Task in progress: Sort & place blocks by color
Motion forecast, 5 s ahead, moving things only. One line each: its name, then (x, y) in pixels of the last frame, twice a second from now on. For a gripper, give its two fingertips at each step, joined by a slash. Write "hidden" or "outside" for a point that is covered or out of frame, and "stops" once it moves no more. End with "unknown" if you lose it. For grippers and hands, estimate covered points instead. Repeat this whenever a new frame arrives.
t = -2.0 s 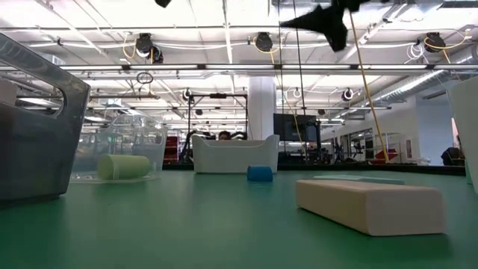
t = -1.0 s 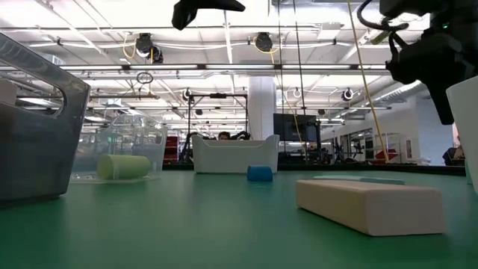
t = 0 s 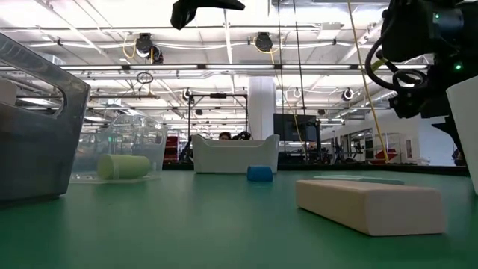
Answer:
teal cube block: hidden hidden (327, 62) (275, 9) (271, 8) (264, 22) (256, 40) (252, 50) hidden hidden hidden
robot's left gripper: (245, 8)/outside (244, 8)/outside (245, 12)/outside (253, 0)/outside (255, 10)/outside (273, 23)/(280, 18) (271, 38)/(275, 35) (247, 77)/(252, 74) (239, 124)/(247, 121) (234, 132)/(250, 125) (237, 117)/(254, 102)
robot's right gripper: outside (449, 155)/(455, 157) (294, 34)/(298, 50) (273, 9)/(275, 25) (271, 12)/(273, 27) (261, 13)/(262, 28) (261, 22)/(262, 41) (282, 55)/(288, 79) (297, 74)/(302, 93) (295, 75)/(303, 94) (269, 100)/(282, 117)

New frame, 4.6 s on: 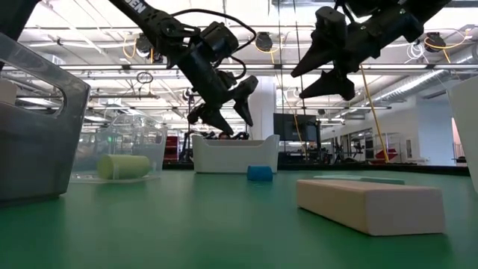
blue half-round block: (260, 173) (260, 173) (260, 173) (264, 174) (273, 174) (282, 175) (288, 176) (291, 176) (291, 176) (294, 173) (294, 171)
robot's left gripper: (233, 132)/(251, 124) (231, 108)/(247, 93) (217, 53)/(230, 33) (210, 38)/(222, 15) (208, 40)/(220, 18) (207, 42)/(218, 21) (200, 48)/(212, 28) stops
robot's right gripper: (293, 77)/(301, 96) (264, 108)/(278, 126) (250, 135)/(271, 139) (242, 168)/(266, 169) (256, 179)/(260, 179) (258, 146)/(268, 150) (263, 151)/(293, 164) (261, 143)/(288, 155) (275, 149)/(301, 156) (279, 169)/(305, 173) (293, 184)/(304, 184)

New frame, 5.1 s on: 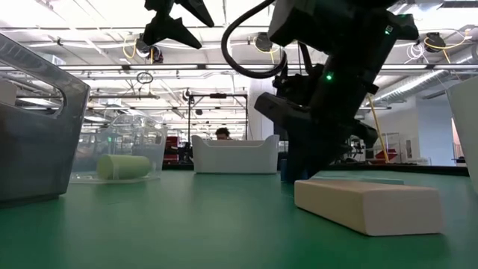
blue half-round block: (294, 171) (289, 89) hidden hidden hidden hidden hidden hidden hidden hidden hidden
robot's left gripper: (201, 48)/(213, 28) (201, 48)/(212, 29) (201, 48)/(212, 29) (202, 49)/(212, 31) (202, 54)/(212, 38) (204, 54)/(214, 38) (204, 56)/(217, 39) (206, 54)/(220, 38) (203, 59)/(217, 46) stops
robot's right gripper: (296, 185)/(303, 184) (285, 97)/(290, 101) outside outside outside outside (319, 69)/(320, 82) (425, 124)/(410, 132) outside/(466, 131) outside outside

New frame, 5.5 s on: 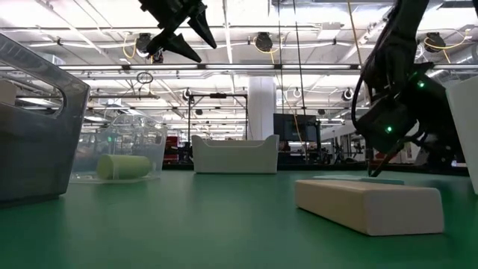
lime green flat block: hidden (458, 174) (438, 174) (418, 173) (397, 173) (404, 173) (409, 174) (409, 174) (409, 174) (303, 99) (289, 61)
robot's left gripper: (201, 61)/(215, 48) (202, 61)/(215, 48) (202, 61)/(216, 48) (202, 61)/(216, 48) (201, 61)/(216, 48) (202, 61)/(216, 48) (201, 61)/(215, 48) (202, 61)/(215, 48) (202, 61)/(216, 48) (212, 46)/(218, 33) (251, 3)/outside
robot's right gripper: outside outside (451, 172)/(449, 171) (409, 156)/(408, 154) (395, 167)/(393, 164) (399, 173)/(397, 169) (411, 179)/(416, 174) (413, 179)/(428, 176) (409, 177)/(417, 176) (297, 94)/(303, 104) (273, 22)/(274, 36)

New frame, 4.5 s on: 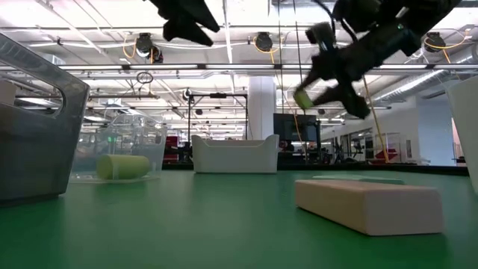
lime green flat block: (303, 99) (289, 61) (275, 23) hidden hidden hidden (128, 69) (112, 84) (93, 133) (84, 171) (84, 171)
robot's left gripper: (212, 46)/(218, 33) (251, 3)/outside (263, 3)/outside (266, 16)/(272, 8) (265, 21)/(270, 13) (261, 30)/(266, 22) (200, 61)/(203, 52) (109, 87)/(108, 82) (81, 144)/(83, 143) (72, 148)/(83, 148) (71, 148)/(84, 148)
robot's right gripper: (297, 94)/(303, 104) (273, 22)/(274, 36) (271, 13)/(271, 27) (256, 5)/(256, 20) outside/(256, 13) outside/(260, 30) (295, 60)/(304, 89) (314, 92)/(319, 121) (322, 116)/(333, 134) (327, 139)/(353, 163) (325, 154)/(354, 178)

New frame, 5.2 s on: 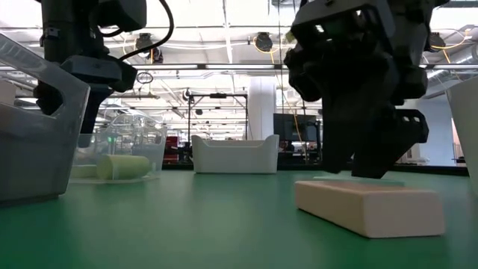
teal flat rectangular block: (358, 182) (361, 183) (364, 183) (367, 183) (367, 183) (367, 183) (367, 183) (367, 183) (371, 183) (390, 184) (410, 184)
lime green cylinder: (123, 167) (122, 167) (121, 167) (119, 167) (133, 167) (139, 167) stops
robot's left gripper: (69, 148)/(85, 148) (73, 149)/(95, 145) (88, 148)/(112, 137) (89, 148)/(110, 137) (118, 142)/(149, 124) (169, 114)/(202, 79) (170, 113)/(198, 77) (152, 121)/(167, 87) (146, 125)/(158, 95) stops
robot's right gripper: (325, 173)/(352, 190) (301, 176)/(320, 182) (324, 100)/(320, 116) (365, 101)/(320, 89) (356, 136)/(313, 122) (401, 128)/(358, 116) (331, 96)/(315, 105) (283, 105)/(298, 131) (329, 134)/(315, 149) (367, 180)/(338, 175) (324, 182)/(312, 169)

